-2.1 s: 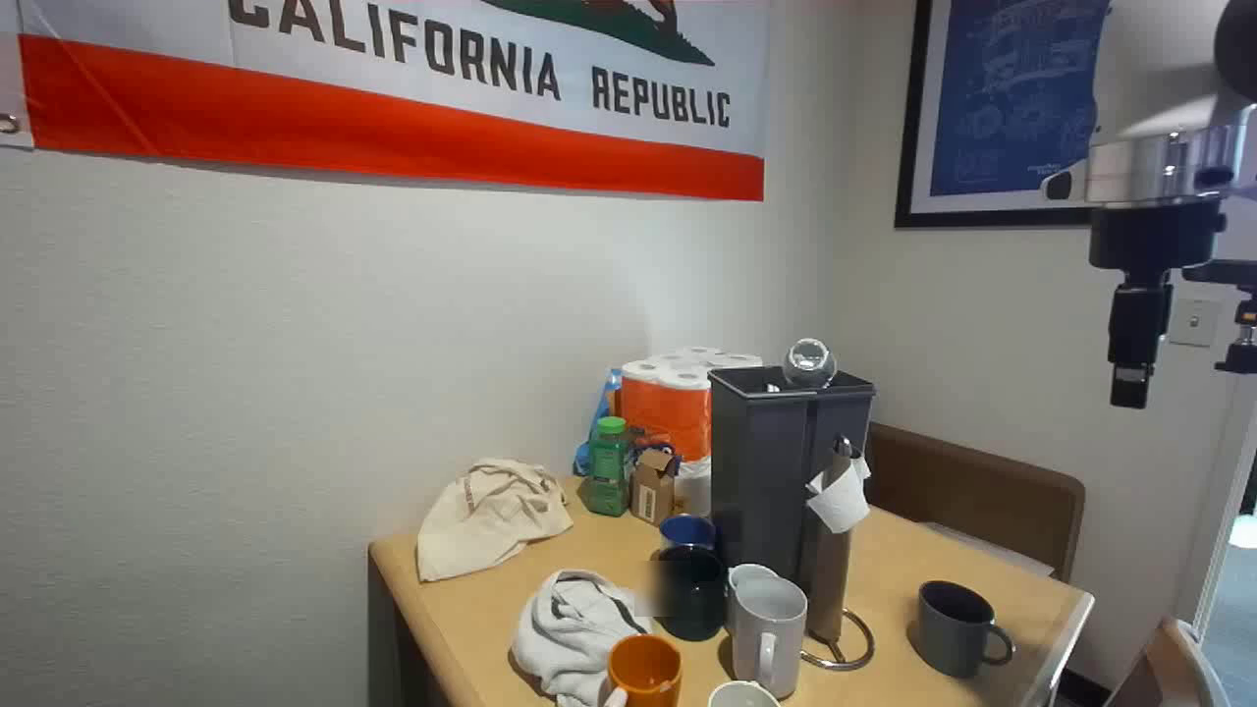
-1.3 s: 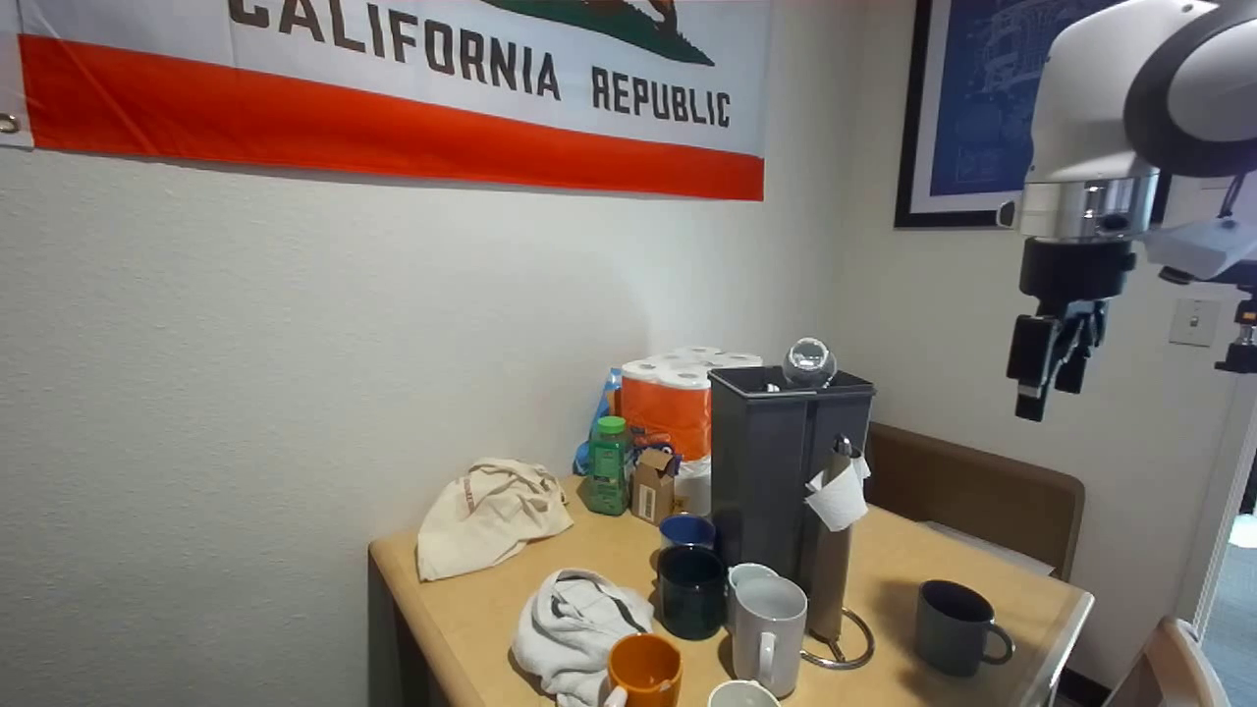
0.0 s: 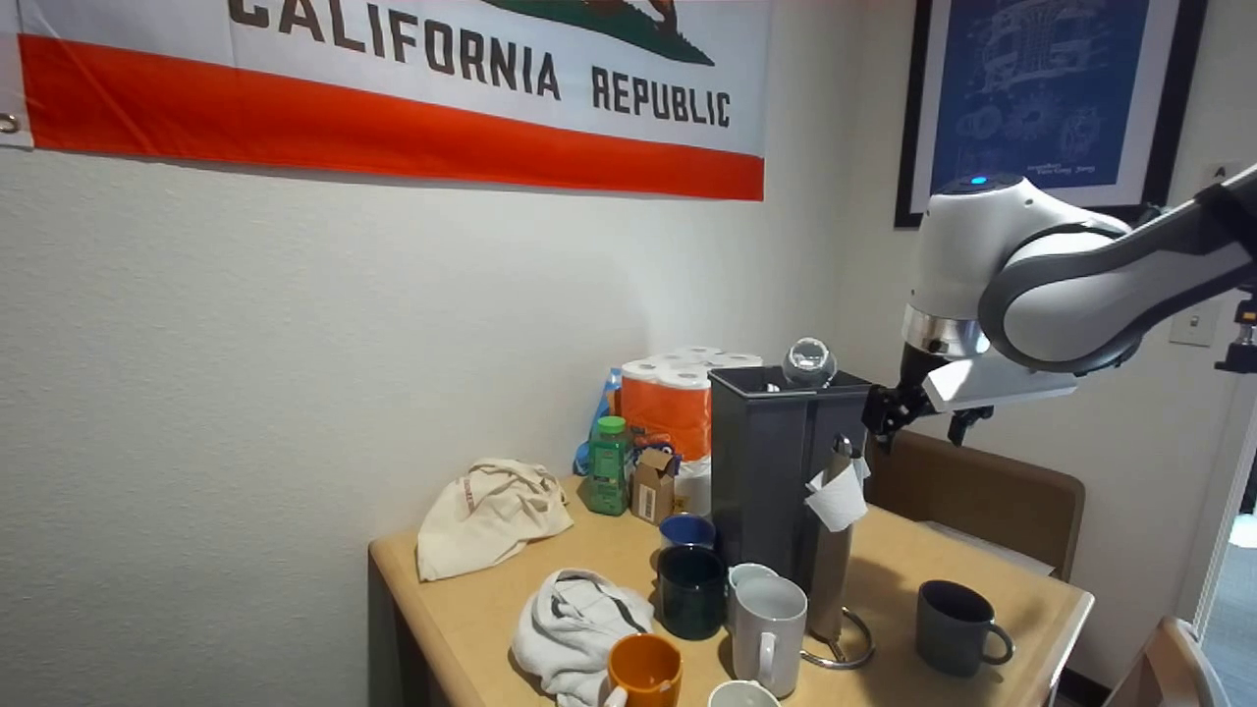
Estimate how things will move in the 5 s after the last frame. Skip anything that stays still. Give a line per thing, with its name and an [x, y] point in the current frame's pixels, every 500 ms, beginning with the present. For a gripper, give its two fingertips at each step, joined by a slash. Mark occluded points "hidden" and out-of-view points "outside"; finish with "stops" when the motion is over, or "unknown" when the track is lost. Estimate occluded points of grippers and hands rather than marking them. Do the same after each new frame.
cardboard tube with paper scrap: [833, 548] [833, 548] [833, 548] [833, 548] [834, 548] [843, 552] [847, 534] [849, 497] [850, 460] [866, 384] [861, 298]
gripper: [949, 442]/[885, 451] [951, 450]/[881, 446] [927, 461]/[860, 440] [919, 478]/[852, 451] [922, 491]/[859, 465] [893, 486]/[869, 476] [869, 472]/[867, 471] [861, 443]/[859, 442] [875, 389]/[873, 389] [892, 301]/[891, 301] [895, 204]/[893, 204]

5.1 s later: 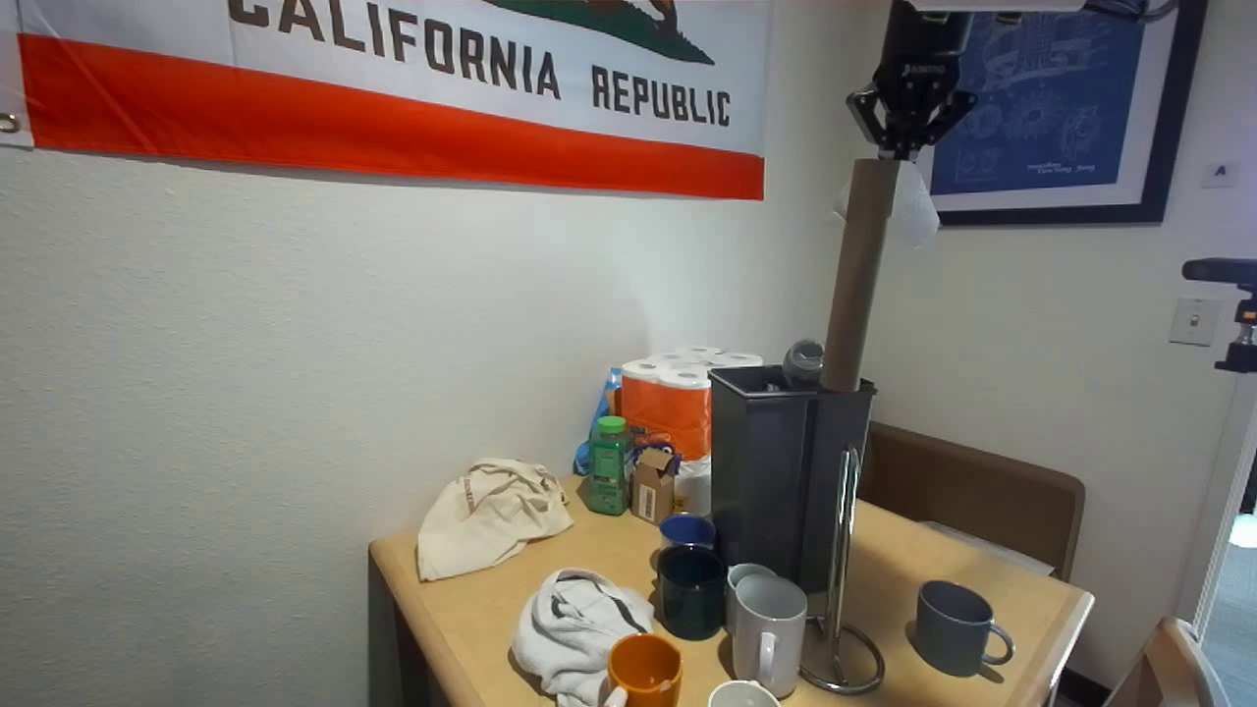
cardboard tube with paper scrap: [858, 275] [820, 268] [781, 262] [765, 287] [759, 331] [755, 360] [755, 371] stops
gripper: [887, 185]/[885, 185] [837, 149]/[835, 149] [798, 173]/[797, 173] [791, 220]/[790, 220] [785, 271]/[783, 271] [788, 302]/[786, 302] [806, 322]/[789, 322] [832, 321]/[779, 324] [845, 296]/[780, 298] [849, 255]/[781, 254] [856, 231]/[786, 235]

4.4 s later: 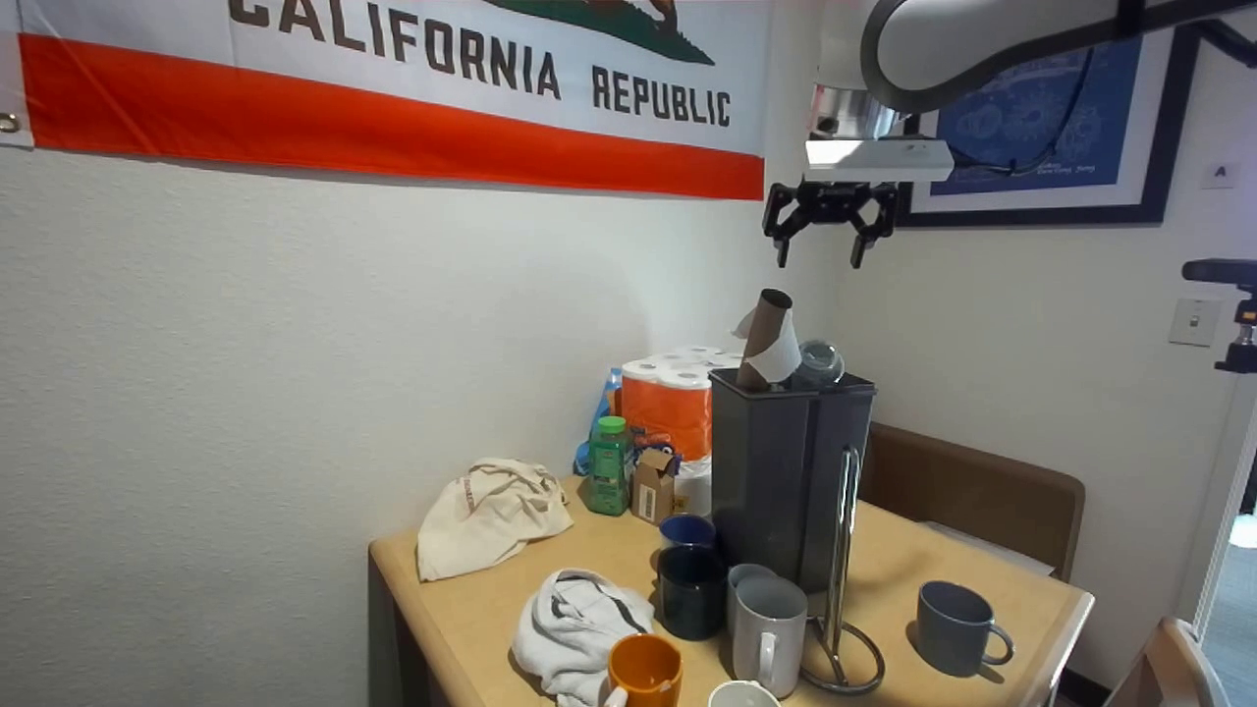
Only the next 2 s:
gripper: [849, 265]/[782, 264] [854, 229]/[784, 231] [876, 264]/[808, 277] [899, 343]/[835, 365] [929, 375]/[866, 402]

